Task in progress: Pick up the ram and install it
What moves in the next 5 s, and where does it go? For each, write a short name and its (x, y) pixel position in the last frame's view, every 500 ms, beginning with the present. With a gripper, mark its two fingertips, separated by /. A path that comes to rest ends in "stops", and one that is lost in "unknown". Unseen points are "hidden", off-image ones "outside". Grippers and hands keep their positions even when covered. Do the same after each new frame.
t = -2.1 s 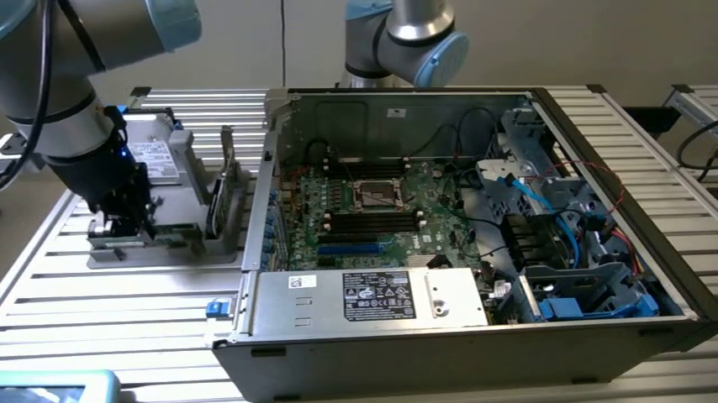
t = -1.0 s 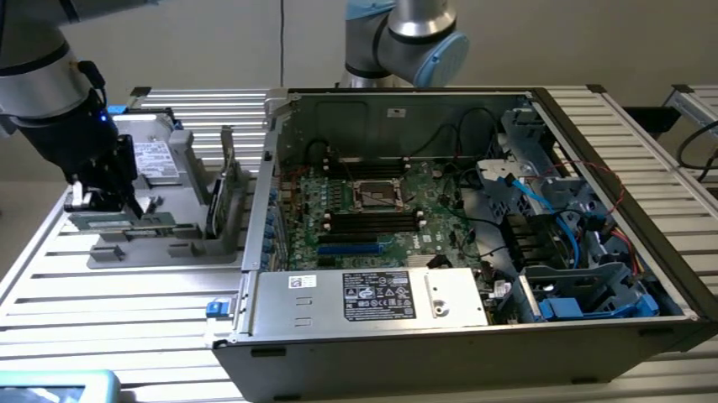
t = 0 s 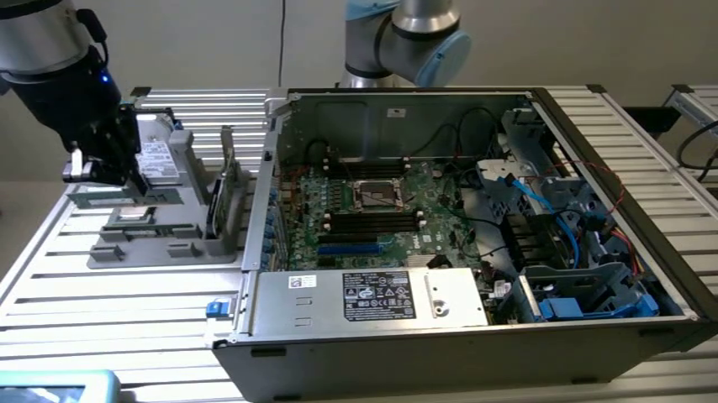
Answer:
green RAM stick: (125, 198) (131, 185) (136, 171) (143, 155) (156, 144) (170, 137) (186, 135) (207, 134) (228, 133) (249, 132) (272, 130)
gripper: (138, 193)/(137, 194) (144, 180)/(143, 181) (151, 166)/(150, 167) (158, 150)/(158, 151) (170, 135)/(170, 136) (185, 130)/(185, 131) (204, 128)/(204, 129) (225, 127)/(225, 129) (247, 127)/(246, 128) (268, 126)/(268, 127) (290, 124)/(289, 126)

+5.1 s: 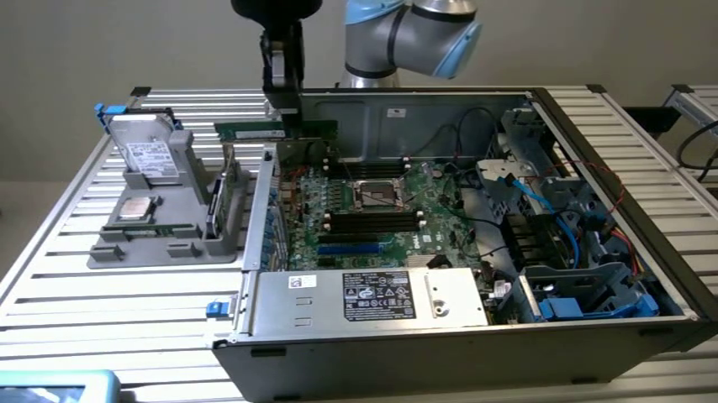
green RAM stick: (276, 130) (297, 129) (318, 128) (338, 126) (354, 125) (363, 123) (368, 122) (371, 122) stops
gripper: (294, 124)/(294, 125) (315, 123)/(315, 124) (335, 121)/(335, 122) (355, 120)/(355, 121) (372, 118)/(372, 120) (380, 116)/(381, 117) (385, 115)/(385, 116) stops

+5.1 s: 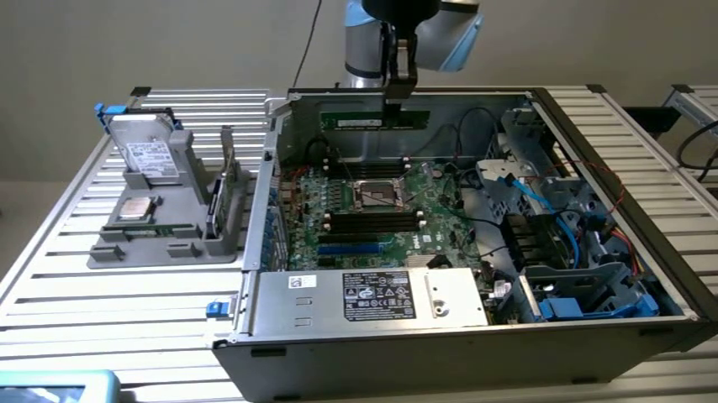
green RAM stick: (375, 120) (375, 124) (375, 127) (375, 131) (375, 135) (374, 138) (374, 142) (374, 146) (374, 150) (374, 154) (374, 158)
gripper: (391, 114)/(391, 115) (389, 114)/(390, 115) (390, 118)/(390, 119) (389, 123)/(389, 124) (389, 128)/(389, 130) (389, 133)/(389, 134) (389, 137)/(390, 138) (388, 139)/(388, 141) (388, 143)/(389, 144) (389, 148)/(389, 149) (388, 153)/(388, 154)

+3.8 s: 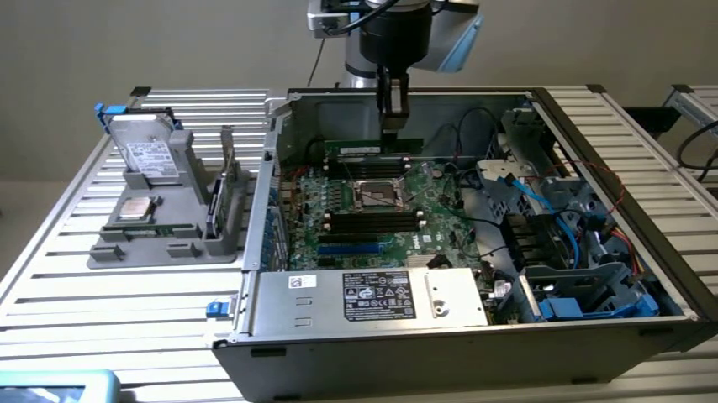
green RAM stick: (374, 148) (374, 152) (374, 156) (374, 161) (374, 165) (374, 169) (374, 172) (375, 174) (375, 176) (375, 180) (376, 184)
gripper: (388, 141)/(388, 142) (389, 146)/(389, 147) (389, 151)/(389, 152) (388, 155)/(389, 156) (388, 159)/(389, 160) (388, 164)/(388, 165) (389, 167)/(389, 169) (389, 169)/(389, 170) (389, 170)/(389, 171) (388, 175)/(389, 176) (389, 179)/(389, 180)

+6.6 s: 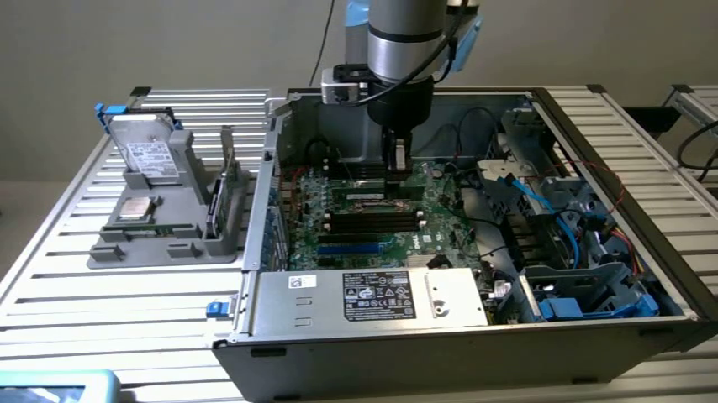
green RAM stick: (377, 195) (377, 198) (377, 201) (377, 205) (377, 207) (376, 208) (376, 209) stops
gripper: (391, 189)/(391, 190) (391, 193)/(391, 194) (391, 196)/(391, 197) (391, 200)/(391, 201) (390, 201)/(390, 202) (389, 203)/(389, 204) (389, 204)/(389, 205) stops

